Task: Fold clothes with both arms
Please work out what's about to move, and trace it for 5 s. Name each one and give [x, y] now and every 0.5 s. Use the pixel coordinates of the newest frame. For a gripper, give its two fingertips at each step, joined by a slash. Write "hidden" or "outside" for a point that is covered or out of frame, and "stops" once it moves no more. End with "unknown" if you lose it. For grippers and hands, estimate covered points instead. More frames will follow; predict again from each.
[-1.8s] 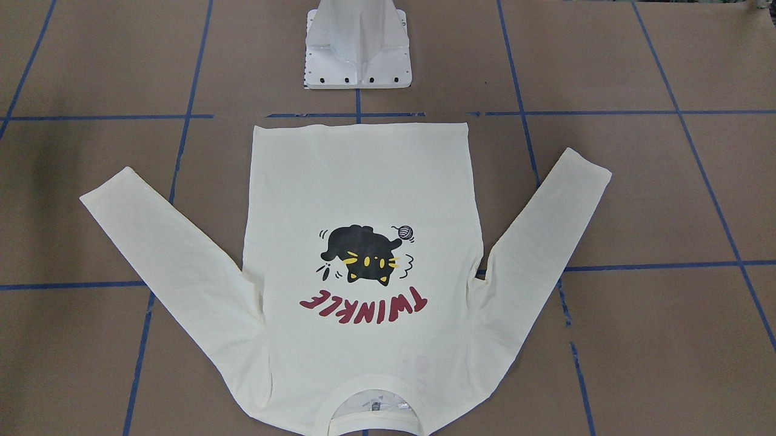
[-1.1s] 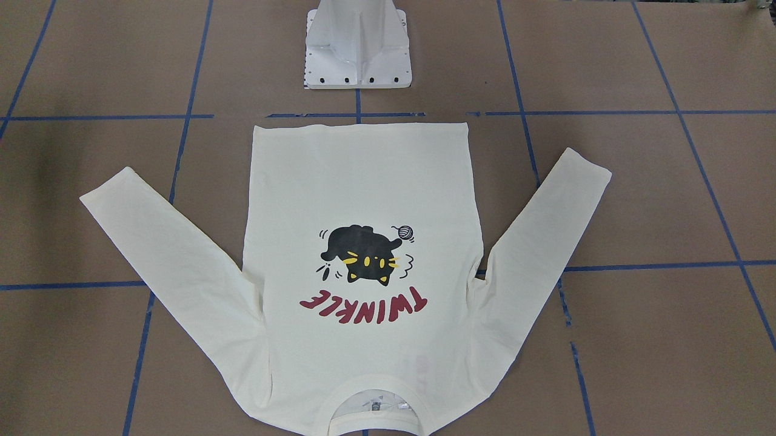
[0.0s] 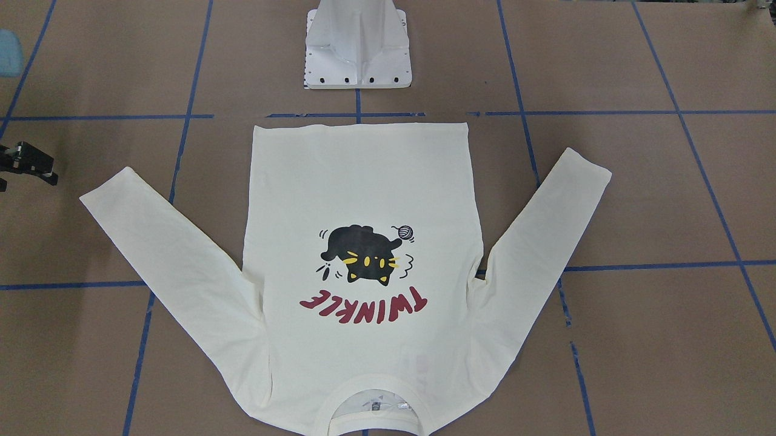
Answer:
cream long-sleeve shirt with cat print: [358, 277] [358, 277] [358, 277] [358, 277] [358, 277] [359, 277] [364, 278] [372, 279] [380, 280] [385, 278] [389, 277]
robot's right gripper: [54, 182]/[7, 188] [88, 199]/[53, 198] [101, 201]/[68, 198] [101, 200]/[77, 197] [95, 199]/[90, 198] [105, 191]/[105, 191] [131, 191]/[131, 191] [217, 209]/[216, 209] [339, 209]/[338, 209] [456, 220]/[455, 220] [479, 230]/[477, 230]

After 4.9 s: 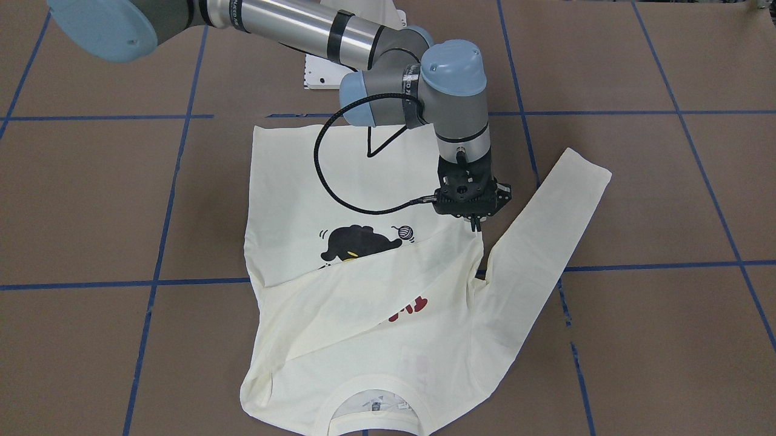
cream long-sleeve shirt with cat print: [389, 277] [389, 277] [389, 277] [389, 277] [389, 277] [389, 277] [387, 278] [384, 279] [381, 280] [375, 280] [369, 280]
robot's left gripper: outside [727, 204]/[684, 191] [650, 168]/[618, 163] [620, 164]/[590, 162] [610, 170]/[582, 168] [611, 177]/[586, 176] [596, 173]/[592, 173] [583, 163]/[582, 163] [516, 182]/[515, 182] [387, 233]/[385, 233] [300, 227]/[299, 227]
robot's right gripper: [478, 229]/[476, 229] [500, 234]/[467, 235] [391, 243]/[344, 245] [269, 259]/[222, 262] [253, 263]/[206, 266] [253, 263]/[206, 266] [255, 263]/[207, 266] [253, 260]/[206, 263] [227, 236]/[182, 241] [214, 229]/[170, 234] [214, 226]/[170, 232]

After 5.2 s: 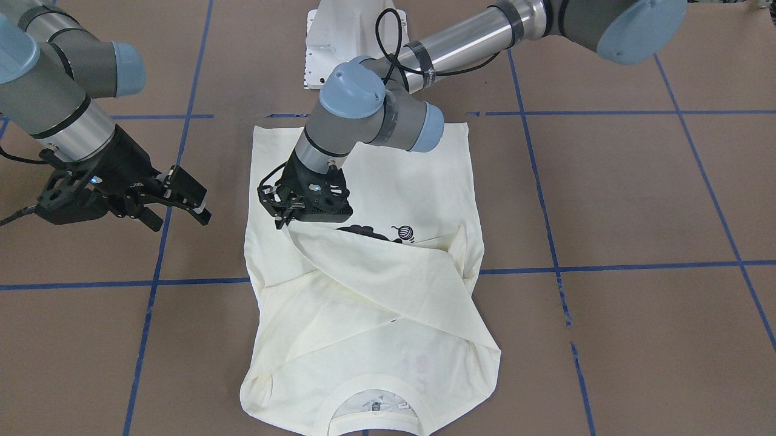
robot's left gripper: [281, 226]/[280, 226] [263, 234]/[261, 233] [286, 230]/[253, 226] [367, 219]/[334, 214] [421, 207]/[390, 201] [437, 205]/[407, 200] stops
robot's right gripper: [207, 222]/[163, 228] [174, 210]/[129, 219] [171, 208]/[126, 216] [215, 189]/[173, 193] [262, 151]/[227, 148] [266, 136]/[238, 131] [265, 133]/[237, 126] [265, 130]/[237, 122] [271, 127]/[247, 121] [268, 129]/[250, 125] [264, 130]/[253, 127]

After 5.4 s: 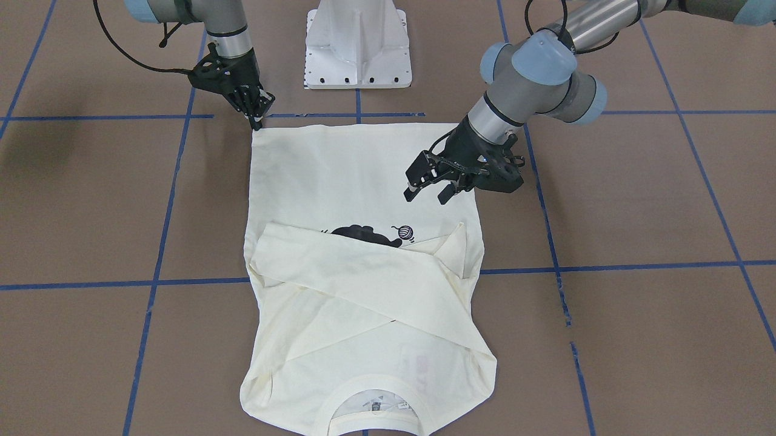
cream long-sleeve shirt with cat print: [366, 280] [366, 280] [366, 280] [366, 280] [366, 280] [366, 280] [365, 274] [363, 259] [361, 243] [360, 236] [363, 253]
robot's left gripper: [438, 203]/[406, 199] [447, 205]/[416, 202] [460, 161]/[430, 166] [464, 125]/[439, 135] [468, 121]/[444, 131] [464, 123]/[450, 130] [459, 123]/[459, 123] [456, 112]/[456, 112] [441, 78]/[440, 79] [439, 72]/[439, 72] [453, 122]/[452, 122]
robot's right gripper: [258, 130]/[258, 130] [263, 129]/[263, 129] [264, 129]/[264, 129] [263, 128]/[263, 128] [263, 128]/[263, 128] [263, 128]/[263, 128] [263, 128]/[263, 128] [260, 122]/[260, 122] [249, 89]/[248, 89] [243, 81]/[243, 81] [250, 143]/[250, 143]

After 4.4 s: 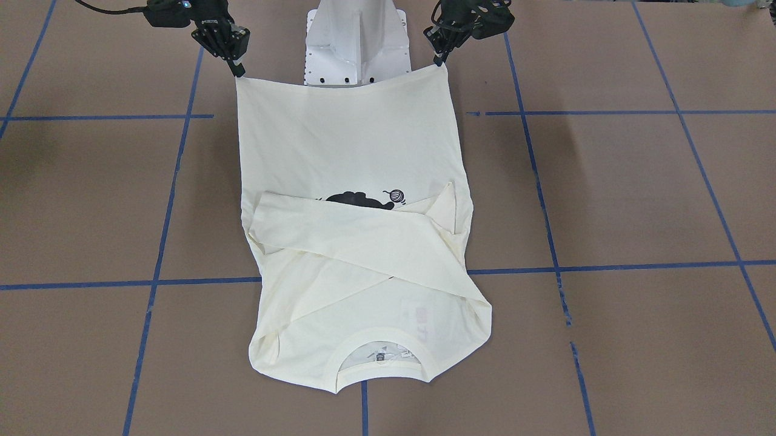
cream long-sleeve shirt with cat print: [359, 231] [362, 249] [365, 266] [367, 282] [367, 285] stops
robot's left gripper: [437, 67]/[437, 67] [448, 106]/[448, 106] [464, 173]/[463, 173] [484, 244]/[484, 245] [492, 281]/[491, 281] [487, 298]/[486, 298] [488, 300]/[485, 301] [495, 297]/[488, 299] [510, 288]/[493, 290] [514, 280]/[495, 282] [516, 275]/[498, 277]
robot's right gripper: [242, 78]/[242, 78] [251, 123]/[250, 123] [244, 205]/[244, 205] [240, 271]/[240, 271] [244, 294]/[243, 294] [240, 304]/[240, 304] [241, 318]/[241, 318] [243, 329]/[243, 329] [252, 332]/[240, 328] [258, 275]/[233, 267] [260, 233]/[237, 222]

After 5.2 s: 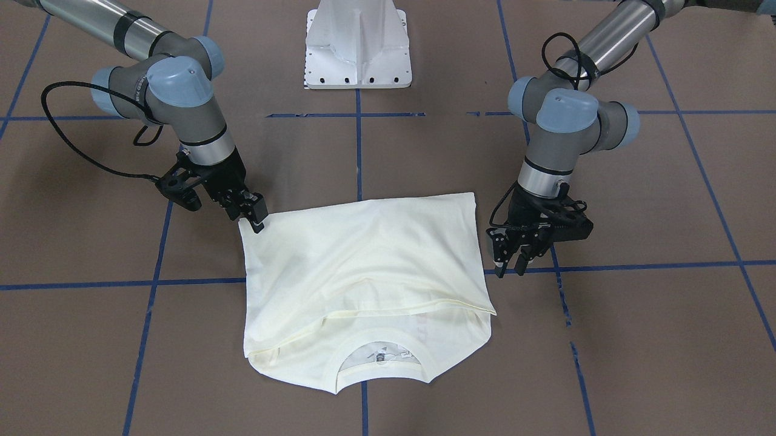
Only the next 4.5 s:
cream long-sleeve shirt with cat print: [366, 289] [362, 286] [358, 282] [350, 270] [329, 225] [307, 180] [299, 163] [301, 164] [304, 166] [307, 167]
robot's left gripper: [517, 275]/[498, 277] [517, 274]/[497, 276] [517, 274]/[497, 276] [512, 271]/[493, 272] [498, 246]/[477, 246] [466, 192]/[445, 191] [422, 153]/[400, 155] [413, 153]/[394, 155] [412, 164]/[402, 165] [415, 175]/[414, 175]
robot's right gripper: [259, 231]/[237, 219] [260, 232]/[240, 221] [250, 224]/[250, 223] [241, 145]/[240, 145] [262, 58]/[261, 58] [273, 51]/[254, 48] [246, 117]/[214, 112] [235, 150]/[202, 143] stops

